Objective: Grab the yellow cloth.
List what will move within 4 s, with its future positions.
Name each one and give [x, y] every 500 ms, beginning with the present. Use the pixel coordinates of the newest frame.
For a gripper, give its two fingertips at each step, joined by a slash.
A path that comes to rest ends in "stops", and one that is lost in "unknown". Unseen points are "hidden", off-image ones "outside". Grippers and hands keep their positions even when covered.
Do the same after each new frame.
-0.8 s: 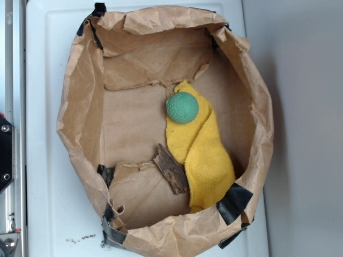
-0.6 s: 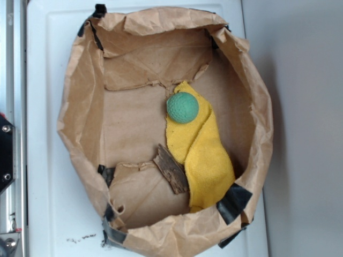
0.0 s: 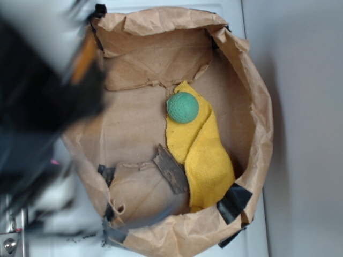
yellow cloth: [199, 151] [199, 151] [199, 151] [199, 151] [200, 151] [200, 151] [200, 151] [187, 164] [180, 172]
green dimpled ball: [182, 108] [182, 108] [182, 108] [182, 108] [182, 108] [182, 108] [182, 108] [184, 100] [185, 95]
black robot gripper: [96, 88]/[67, 139] [109, 85]/[108, 134] [145, 106]/[139, 148] [182, 127]/[170, 163] [205, 143]/[192, 171] [209, 152]/[201, 171] [213, 161]/[209, 170] [188, 151]/[182, 160] [173, 146]/[165, 154]

